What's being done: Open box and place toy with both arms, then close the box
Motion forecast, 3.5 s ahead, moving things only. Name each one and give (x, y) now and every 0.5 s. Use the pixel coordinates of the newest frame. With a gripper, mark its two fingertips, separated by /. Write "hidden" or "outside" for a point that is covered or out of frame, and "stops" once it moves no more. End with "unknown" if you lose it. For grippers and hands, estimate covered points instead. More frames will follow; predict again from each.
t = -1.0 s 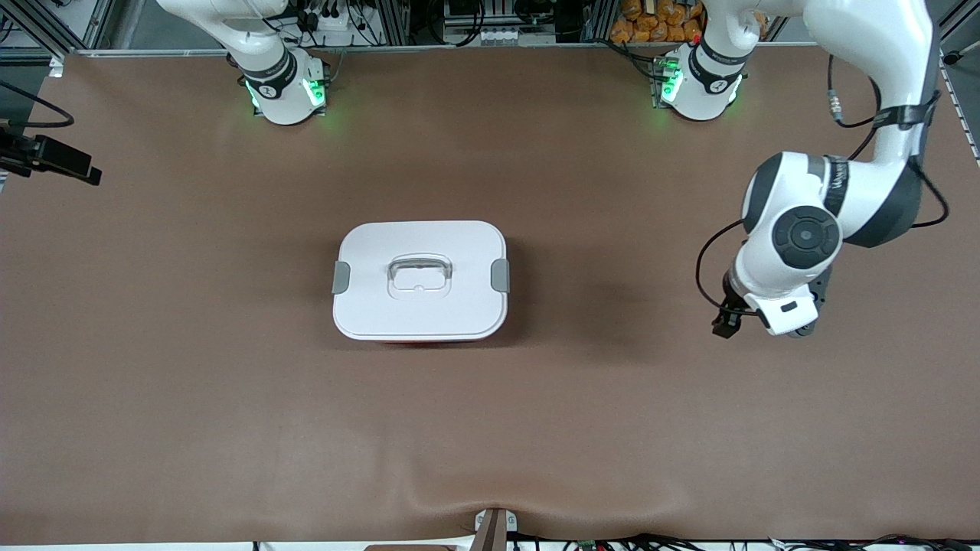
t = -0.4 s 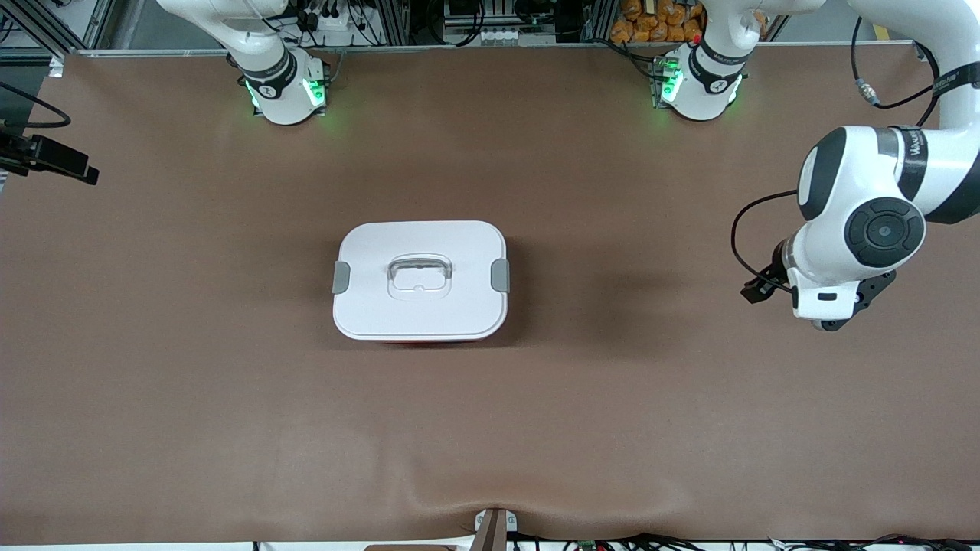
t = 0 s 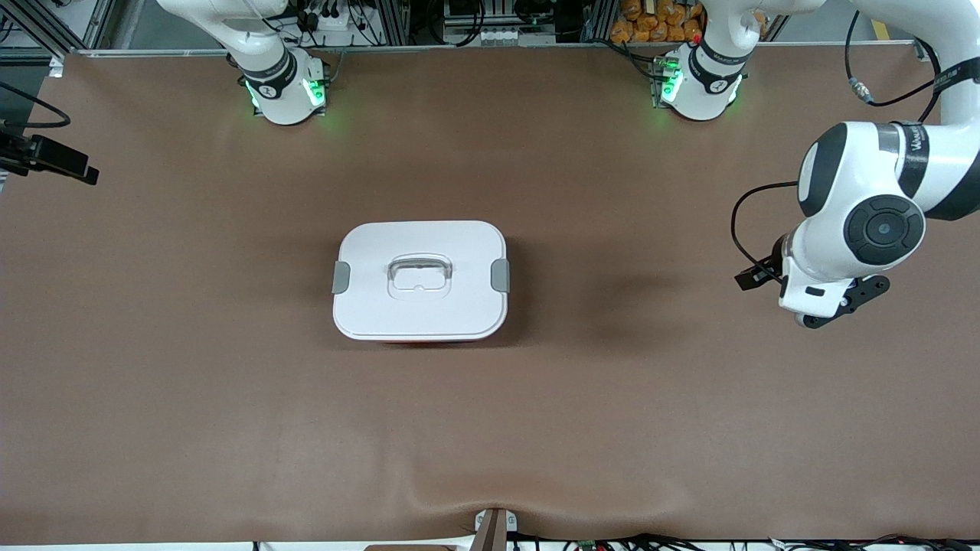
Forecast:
robot's left gripper: (753, 277)/(799, 251) (780, 261)/(833, 241) (811, 241)/(867, 225) (794, 228)/(855, 221) (797, 221)/(860, 216) (798, 215)/(862, 211) (798, 202)/(864, 204) (806, 199)/(873, 202)

